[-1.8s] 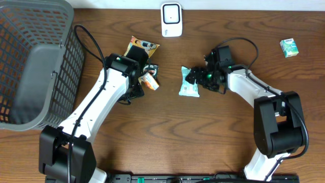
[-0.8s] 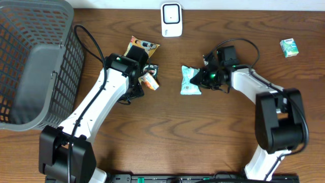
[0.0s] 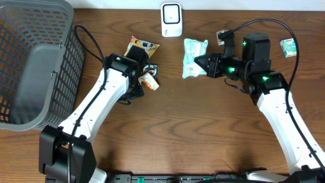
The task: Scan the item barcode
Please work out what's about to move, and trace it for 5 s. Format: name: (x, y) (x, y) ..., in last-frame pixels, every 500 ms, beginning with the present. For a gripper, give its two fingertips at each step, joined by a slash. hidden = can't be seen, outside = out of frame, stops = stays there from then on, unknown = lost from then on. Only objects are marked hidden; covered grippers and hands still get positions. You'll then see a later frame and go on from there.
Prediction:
light teal wipes packet: (195, 58) (192, 60) (190, 58) (192, 62) (203, 64) (207, 78) (206, 88) (206, 93) (201, 82) (190, 57) (178, 29)
robot's right gripper: (196, 60)/(196, 60) (193, 61)/(193, 61) (191, 59)/(191, 59) (194, 64)/(194, 64) (204, 62)/(204, 62) (218, 79)/(218, 79) (199, 92)/(205, 89) (201, 83)/(213, 80) (202, 91)/(203, 91) (194, 68)/(195, 68) (175, 21)/(176, 20)

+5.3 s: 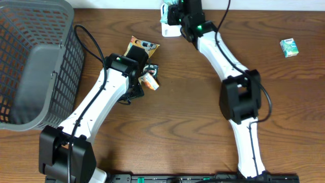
light teal wipes packet: (170, 11) (180, 5) (226, 22) (269, 42) (280, 51) stops
small orange tissue pack: (149, 81) (149, 81) (149, 81) (149, 81) (149, 81) (149, 81) (149, 81) (150, 81) (159, 83) (187, 86) (191, 89)
robot's right gripper: (171, 8)/(172, 8) (180, 9)/(181, 9) (230, 16)/(230, 16) (272, 43)/(291, 45) (248, 46)/(269, 49) (194, 39)/(211, 37) (150, 72)/(164, 68) (144, 82)/(156, 77) (160, 83)/(160, 83) (184, 85)/(189, 85) (197, 86)/(201, 87)

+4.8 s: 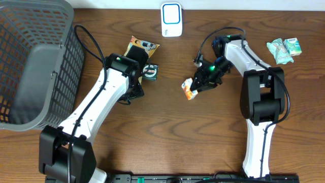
small orange tissue pack: (189, 89) (196, 89) (198, 88) (196, 88) (192, 86) (192, 75) (208, 68) (203, 70) (201, 71) (196, 73) (192, 68)
robot's right gripper: (192, 90)/(197, 91) (202, 80)/(209, 80) (199, 87)/(209, 86) (196, 90)/(200, 90) (193, 87)/(193, 87) (194, 76)/(194, 76) (211, 70)/(211, 70) (205, 71)/(205, 71) (202, 72)/(202, 72) (199, 74)/(199, 74) (193, 77)/(193, 77)

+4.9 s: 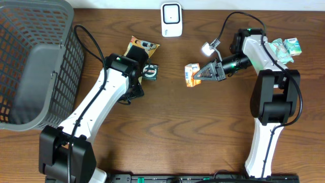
small orange tissue pack: (192, 75) (190, 49) (187, 22) hidden hidden hidden (298, 49) (305, 63) (308, 66) stops
robot's right gripper: (194, 77)/(194, 77) (195, 70)/(195, 70) (200, 31)/(200, 31) outside (178, 9)/(178, 9) (209, 7)/(209, 7) (299, 40)/(299, 40) (303, 56)/(314, 60) (275, 34)/(287, 42) (191, 28)/(206, 31) (143, 40)/(161, 40)

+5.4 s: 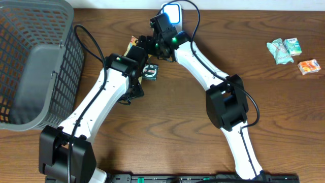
yellow snack bag: (138, 60) (138, 60) (138, 59) (141, 59) (143, 58) (145, 57) (140, 58) (148, 52) (175, 37) (215, 64) (228, 71)
robot's right gripper: (137, 48)/(155, 51) (138, 54)/(150, 57) (142, 57)/(142, 57) (155, 41)/(155, 41) (170, 30)/(183, 33) (143, 45)/(160, 49) (135, 50)/(149, 52) (136, 52)/(136, 52) (177, 32)/(177, 32) (218, 50)/(218, 50) (206, 65)/(210, 64)

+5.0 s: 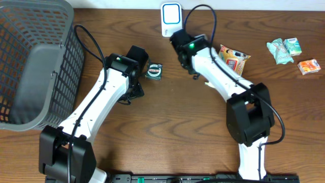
yellow snack bag: (228, 71) (228, 71) (228, 71) (228, 71) (224, 71) (225, 71) (218, 73) (202, 81) (197, 85) (194, 87) (193, 88)
robot's right gripper: (206, 65)/(210, 64) (202, 68)/(225, 66) (235, 66)/(255, 76) (225, 74)/(239, 85) (221, 77)/(221, 77) (225, 76)/(225, 76) (222, 78)/(222, 78) (196, 90)/(206, 87) (196, 80)/(204, 78) (203, 81)/(203, 81) (195, 97)/(195, 97)

